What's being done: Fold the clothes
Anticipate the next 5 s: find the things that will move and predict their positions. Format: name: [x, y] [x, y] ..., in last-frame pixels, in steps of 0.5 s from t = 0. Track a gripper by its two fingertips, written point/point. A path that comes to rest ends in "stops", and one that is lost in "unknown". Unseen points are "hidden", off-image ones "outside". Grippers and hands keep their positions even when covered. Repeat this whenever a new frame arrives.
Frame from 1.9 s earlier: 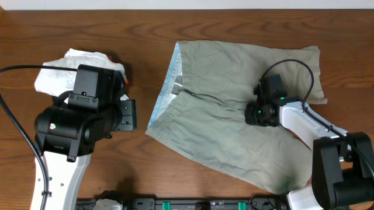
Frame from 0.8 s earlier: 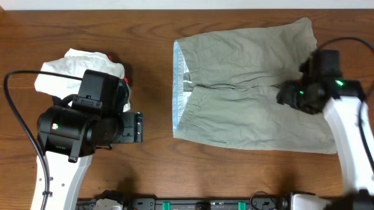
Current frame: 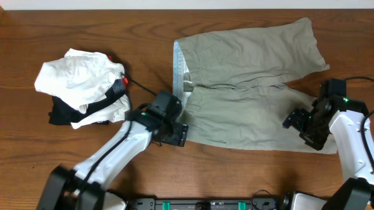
khaki shorts: [248, 90] [248, 90] [245, 93] [242, 96] [242, 96] [235, 97] [236, 99] [237, 101] [225, 101] [213, 100] [208, 100]
robot's left gripper: [168, 133]/[186, 138] [177, 134]/[188, 137] [177, 140]/[178, 140] [170, 136]/[170, 136] [170, 136]/[170, 136] [162, 140]/[163, 140] [144, 147]/[145, 147] [156, 127]/[157, 127] [139, 120]/[140, 120] [130, 114]/[143, 114] [118, 121]/[136, 120]
robot's right gripper: [284, 126]/[304, 142] [289, 125]/[308, 141] [290, 128]/[309, 145] [296, 152]/[311, 173] [311, 161]/[311, 161] [318, 149]/[318, 149] [325, 134]/[325, 134] [308, 71]/[308, 71] [272, 49]/[272, 49] [262, 46]/[268, 52] [271, 77]/[282, 87]

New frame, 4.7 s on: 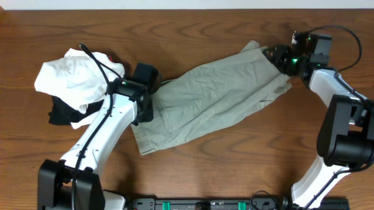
khaki shorts: [209, 100] [208, 100] [208, 100] [232, 100] [249, 100] [250, 100] stops
robot's left gripper: [125, 117]/[141, 116] [115, 123]/[135, 122] [114, 125]/[134, 123] [114, 123]/[135, 122] [138, 112]/[154, 112] [169, 118]/[175, 119] [171, 123]/[176, 124] [171, 122]/[177, 123] [161, 123]/[173, 124] [165, 109]/[184, 106] [177, 114]/[196, 109]
robot's right gripper: [264, 53]/[270, 60] [267, 82]/[283, 92] [268, 81]/[285, 90] [297, 91]/[297, 91] [320, 85]/[323, 88] [297, 80]/[297, 80] [308, 49]/[308, 49] [314, 68]/[320, 75] [322, 77]/[329, 86] [327, 57]/[332, 63] [323, 52]/[328, 56]

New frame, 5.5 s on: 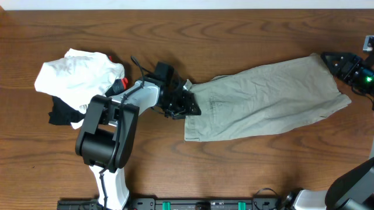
khaki shorts: [263, 100] [262, 101] [209, 100] [213, 95] [212, 92] [206, 89] [197, 87] [180, 86] [184, 85] [194, 84] [203, 83]
robot's left gripper: [194, 116]/[201, 114] [194, 118]/[194, 118] [154, 94]/[154, 94] [174, 82]/[175, 82] [209, 70]/[210, 70] [206, 78]/[206, 78] [140, 70]/[141, 70] [139, 60]/[139, 60] [189, 69]/[189, 69] [213, 74]/[215, 74] [223, 76]/[235, 76]
robot's right gripper: [322, 54]/[327, 58] [322, 55]/[326, 58] [318, 64]/[323, 69] [304, 75]/[311, 81] [310, 82]/[318, 90] stops

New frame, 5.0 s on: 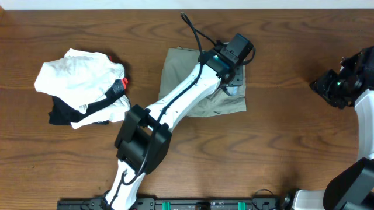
khaki shorts: [203, 83] [203, 83] [203, 83] [203, 83] [203, 83] [203, 83] [203, 84] [204, 85] [209, 88] [213, 90] [214, 91]
robot's left gripper: [223, 76]/[235, 76] [169, 64]/[174, 63] [163, 88]/[166, 88] [164, 96]/[167, 96] [164, 97]/[167, 97] [161, 99]/[167, 99] [165, 82]/[174, 82] [172, 99]/[176, 99] [165, 98]/[182, 97] [168, 95]/[189, 90] [182, 97]/[201, 93]
robot's right gripper: [310, 84]/[319, 91] [262, 65]/[267, 65] [210, 95]/[211, 95] [226, 72]/[229, 71] [212, 74]/[213, 74] [258, 68]/[258, 68] [219, 78]/[220, 78] [224, 113]/[224, 113] [239, 115]/[239, 115] stops

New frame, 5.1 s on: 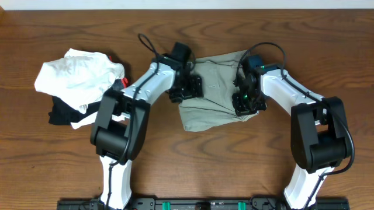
khaki shorts: [214, 91] [207, 80] [155, 63] [98, 62] [92, 70] [85, 77] [85, 78] [76, 80] stops
robot's left gripper: [187, 99]/[204, 96] [195, 99]/[196, 99] [142, 56]/[143, 56] [66, 71]/[66, 71] [44, 112]/[66, 90] [45, 74]/[50, 72] [58, 87]/[59, 86] [54, 94]/[55, 93] [46, 105]/[63, 97] [73, 163]/[114, 160] [75, 162]/[115, 156]
robot's right gripper: [238, 115]/[239, 115] [242, 118]/[242, 118] [251, 91]/[253, 91] [253, 94]/[253, 94] [253, 95]/[255, 95] [252, 96]/[256, 96] [253, 97]/[255, 96] [253, 99]/[255, 99] [249, 98]/[255, 98] [260, 129]/[292, 109] [268, 157]/[301, 137]

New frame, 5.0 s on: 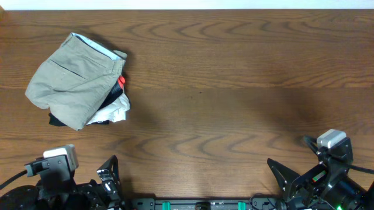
robot's left gripper: [75, 162]/[115, 156] [75, 163]/[115, 156] [76, 163]/[115, 156] [76, 163]/[115, 156] [76, 163]/[115, 156] [76, 163]/[115, 156] [59, 120]/[101, 114] [97, 127]/[128, 126] [103, 130]/[134, 130] [109, 132]/[139, 134] [113, 134]/[142, 136]
robot's right gripper: [268, 157]/[301, 137] [270, 156]/[304, 138] [263, 131]/[297, 117] [250, 145]/[278, 132] [248, 148]/[274, 135] stops

